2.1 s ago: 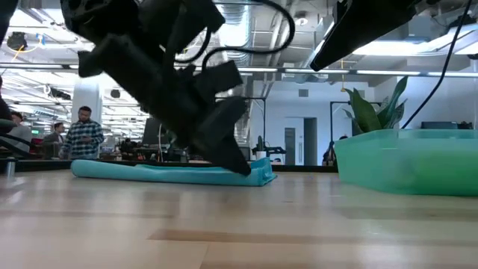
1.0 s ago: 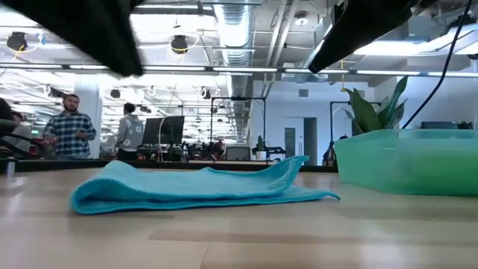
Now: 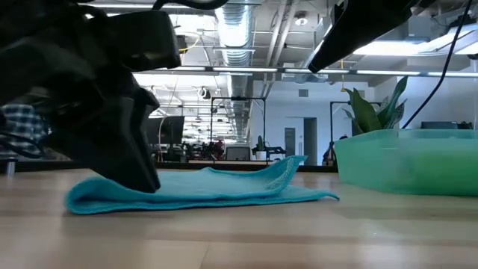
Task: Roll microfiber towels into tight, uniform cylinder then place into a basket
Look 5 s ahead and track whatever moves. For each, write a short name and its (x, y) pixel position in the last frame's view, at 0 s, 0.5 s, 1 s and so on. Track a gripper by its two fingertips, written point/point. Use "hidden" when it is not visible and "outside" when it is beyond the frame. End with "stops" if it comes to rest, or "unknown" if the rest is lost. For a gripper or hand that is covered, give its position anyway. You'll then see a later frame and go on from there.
blue microfiber towel: (194, 189) (178, 183) (178, 181) (178, 181) (178, 181) (178, 181) (178, 181) (178, 181) (180, 181) (182, 181) (184, 182)
left gripper: (150, 192)/(158, 187) (143, 170)/(150, 164) (107, 94)/(116, 89) (70, 96)/(86, 87) (83, 167)/(100, 151) (86, 176)/(106, 161) (70, 148)/(96, 139) (84, 174)/(105, 150) (92, 180)/(108, 162) (100, 186)/(110, 174) (108, 192)/(113, 186)
right gripper: (314, 72)/(308, 67) (313, 71)/(308, 66) (299, 76)/(294, 71) (276, 74)/(271, 67) (262, 80)/(257, 74) (254, 120)/(246, 109) (244, 173)/(232, 157) (254, 186)/(245, 167) (256, 189)/(249, 174) (258, 192)/(252, 181) (260, 194)/(256, 188)

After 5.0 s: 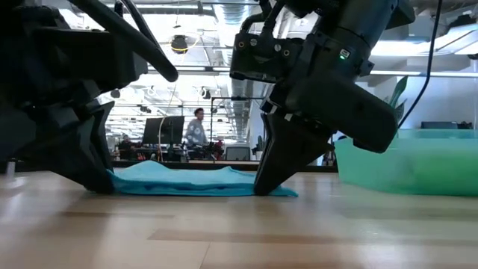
blue microfiber towel: (184, 182) (191, 170) (188, 158) (170, 145) (170, 159) (172, 173) (171, 178) (171, 182) stops
left gripper: (108, 192)/(113, 186) (85, 159)/(93, 153) (76, 124)/(84, 119) (86, 86)/(93, 83) (110, 117)/(117, 114) (122, 140)/(128, 138) (107, 119)/(114, 116) (76, 80)/(85, 77) (46, 41)/(57, 37) (79, 105)/(90, 97) (108, 146)/(118, 133)
right gripper: (260, 194)/(256, 188) (292, 168)/(285, 160) (302, 138)/(293, 131) (279, 104)/(272, 99) (270, 122)/(265, 118) (272, 149)/(267, 146) (286, 141)/(280, 137) (305, 115)/(299, 111) (324, 88)/(318, 84) (340, 75)/(332, 69) (285, 123)/(276, 114)

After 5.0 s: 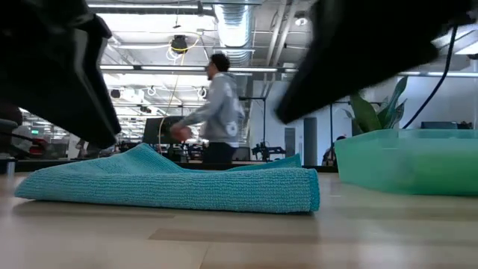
blue microfiber towel: (170, 185) (169, 186) (163, 188) (168, 191) (203, 193) (209, 194) stops
left gripper: (108, 146)/(118, 133) (124, 158)/(130, 146) (98, 182)/(108, 177) (92, 186)/(104, 182) (117, 95)/(124, 92) outside (88, 126)/(119, 107) (76, 194)/(106, 162) (65, 212)/(94, 176) (68, 210)/(93, 178) (69, 210)/(84, 186)
right gripper: (285, 123)/(276, 114) (259, 144)/(251, 137) (283, 192)/(273, 187) (329, 203)/(319, 196) (380, 138)/(370, 129) outside (477, 15)/(467, 19) (461, 88)/(404, 93) (408, 206)/(360, 181) (396, 231)/(356, 200) (398, 198)/(354, 176)

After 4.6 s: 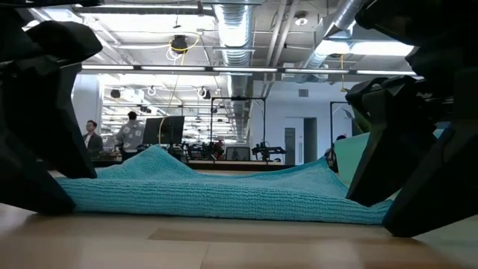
blue microfiber towel: (214, 194) (210, 191) (209, 191) (209, 191) (212, 194) (210, 193) (186, 190) (180, 181) (221, 196) (244, 208) (237, 205)
left gripper: (69, 210)/(93, 178) (69, 210)/(81, 187) (69, 210)/(76, 191) (69, 210)/(76, 191) (17, 212)/(19, 194) (0, 192)/(0, 176) (0, 180)/(0, 165) (0, 166)/(0, 152) (0, 193)/(0, 178) (0, 187)/(0, 173) (0, 112)/(0, 103)
right gripper: (396, 231)/(356, 201) (399, 190)/(353, 170) (383, 202)/(345, 181) (363, 218)/(346, 196) (417, 225)/(400, 202) (440, 211)/(420, 193) (400, 204)/(384, 191) (406, 185)/(391, 174) (455, 204)/(444, 189) (477, 225)/(472, 208) (477, 227)/(472, 209)

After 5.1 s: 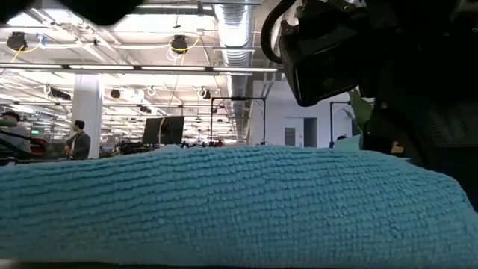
blue microfiber towel: (235, 205) (240, 203) (244, 202) (261, 203) (266, 205) (269, 206) (280, 198) (280, 196) (280, 198) (279, 202) (278, 204)
left gripper: (0, 97)/(0, 90) (50, 133)/(58, 122) (100, 168)/(116, 155) (135, 205)/(158, 193) (134, 208)/(156, 198) (133, 209)/(155, 202) (132, 211)/(155, 203) (132, 211)/(155, 203) (132, 211)/(155, 203) (133, 211)/(156, 203) (131, 204)/(153, 196)
right gripper: (477, 228)/(472, 209) (477, 228)/(473, 209) (477, 228)/(474, 209) (477, 226)/(475, 208) (477, 224)/(465, 204) (477, 222)/(463, 202) (477, 178)/(459, 159) (459, 93)/(441, 101) (417, 133)/(400, 130) (409, 173)/(391, 165) (434, 199)/(416, 191)

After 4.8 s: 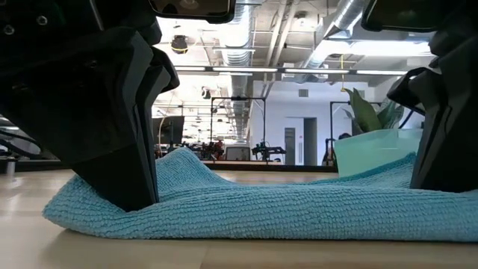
blue microfiber towel: (276, 205) (280, 203) (284, 201) (288, 200) (288, 200) (289, 201) (292, 203) (279, 206) stops
left gripper: (134, 211)/(156, 203) (127, 193)/(147, 185) (120, 175)/(138, 168) (114, 157)/(129, 150) (185, 150)/(198, 144) (248, 189)/(260, 183) (239, 202)/(250, 198) (237, 207)/(247, 203) (239, 208)/(249, 204) (242, 209)/(252, 204) (244, 210)/(255, 205)
right gripper: (433, 199)/(415, 191) (436, 199)/(417, 192) (439, 199)/(420, 192) (442, 200)/(423, 192) (441, 200)/(422, 192) (440, 199)/(421, 192) (439, 199)/(420, 192) (451, 206)/(431, 199) outside outside outside

